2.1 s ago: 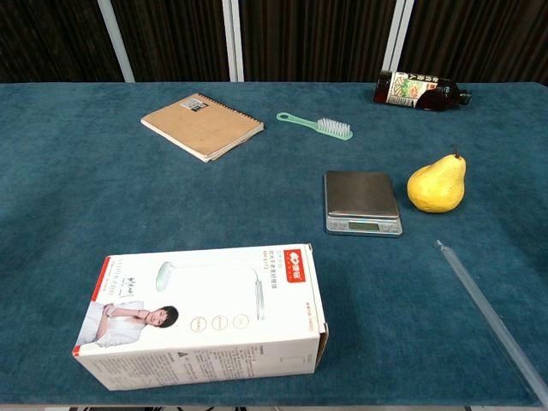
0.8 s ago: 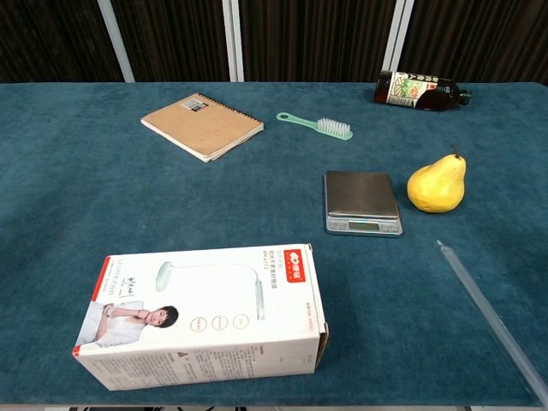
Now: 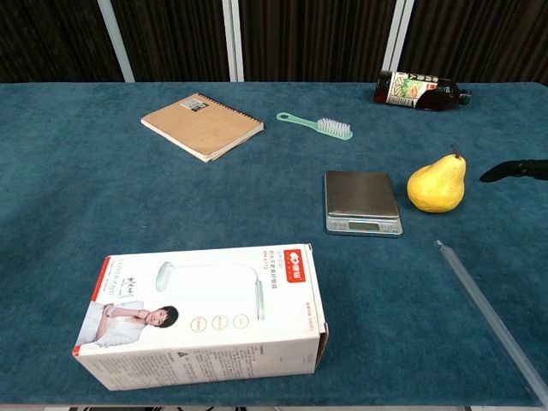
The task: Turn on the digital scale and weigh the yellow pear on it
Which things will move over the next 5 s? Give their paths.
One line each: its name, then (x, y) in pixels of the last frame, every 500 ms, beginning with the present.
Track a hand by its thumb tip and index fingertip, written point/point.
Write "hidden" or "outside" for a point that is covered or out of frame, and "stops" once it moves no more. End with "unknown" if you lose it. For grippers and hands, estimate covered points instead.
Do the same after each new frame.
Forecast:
robot hand: (546, 231)/(481, 179) (510, 247)/(414, 197) (460, 249)/(366, 201) (411, 247)/(330, 201) (394, 254)/(320, 210) (399, 260)/(325, 215) (397, 261)/(325, 217) (400, 262)/(328, 221) (403, 266)/(331, 224) stops

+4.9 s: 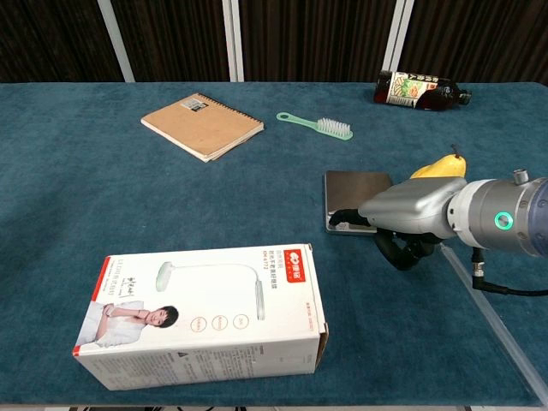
robot hand: (403, 267)/(330, 224) (402, 270)/(330, 224) (402, 269)/(330, 224) (398, 260)/(327, 214) (387, 207)/(326, 158) (414, 137)/(380, 70) (469, 127)/(445, 47) (452, 159)/(427, 90) (436, 178)/(410, 114) (431, 194)/(402, 134) (428, 204)/(401, 151)

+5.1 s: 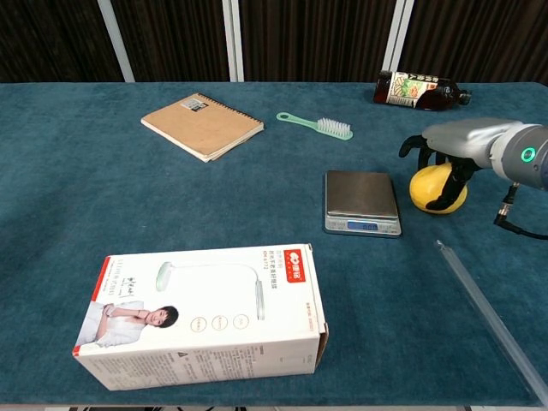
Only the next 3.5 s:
yellow pear: (438, 186) (425, 168) (387, 153) (367, 164) (360, 170) stops
robot hand: (427, 206)/(401, 155) (414, 189)/(388, 142) (376, 175)/(351, 130) (356, 185)/(330, 140) (352, 181)/(322, 128) (367, 141)/(336, 74) (414, 104)/(379, 22) outside

